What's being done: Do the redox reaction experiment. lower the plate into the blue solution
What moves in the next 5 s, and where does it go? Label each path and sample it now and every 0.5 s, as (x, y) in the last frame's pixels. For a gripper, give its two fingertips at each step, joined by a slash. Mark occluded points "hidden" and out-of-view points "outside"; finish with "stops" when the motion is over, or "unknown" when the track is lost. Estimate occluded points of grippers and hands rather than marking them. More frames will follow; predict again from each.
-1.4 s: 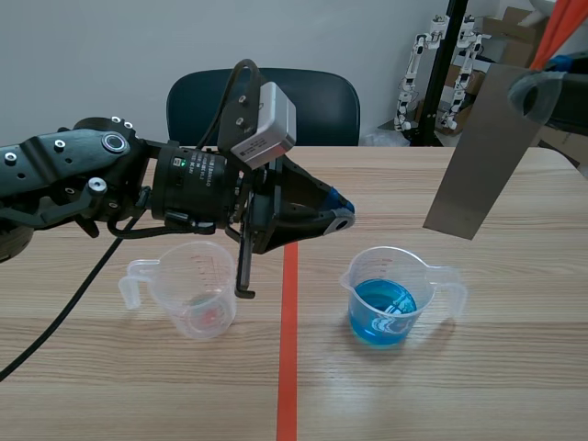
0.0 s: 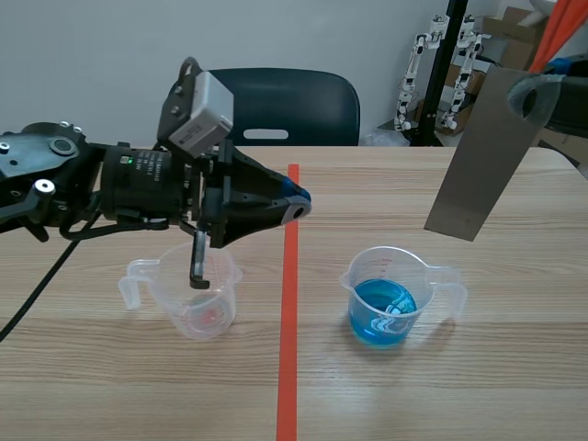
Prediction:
metal plate with red ribbon loop: (484, 152) (460, 173) (436, 195) (411, 218) (385, 249) (379, 264) (382, 272) (392, 273) (401, 274) (407, 275) (407, 275)
robot's left gripper: (298, 204)/(298, 204) (83, 237)/(83, 237) outside outside outside outside (134, 418)/outside (129, 410)/outside stops
robot's right gripper: (527, 86)/(527, 85) (505, 105)/(505, 104) (466, 131)/(467, 130) (429, 173)/(429, 172) (397, 207)/(397, 206) (385, 232)/(386, 231) (390, 239)/(390, 239) (426, 238)/(426, 237) stops

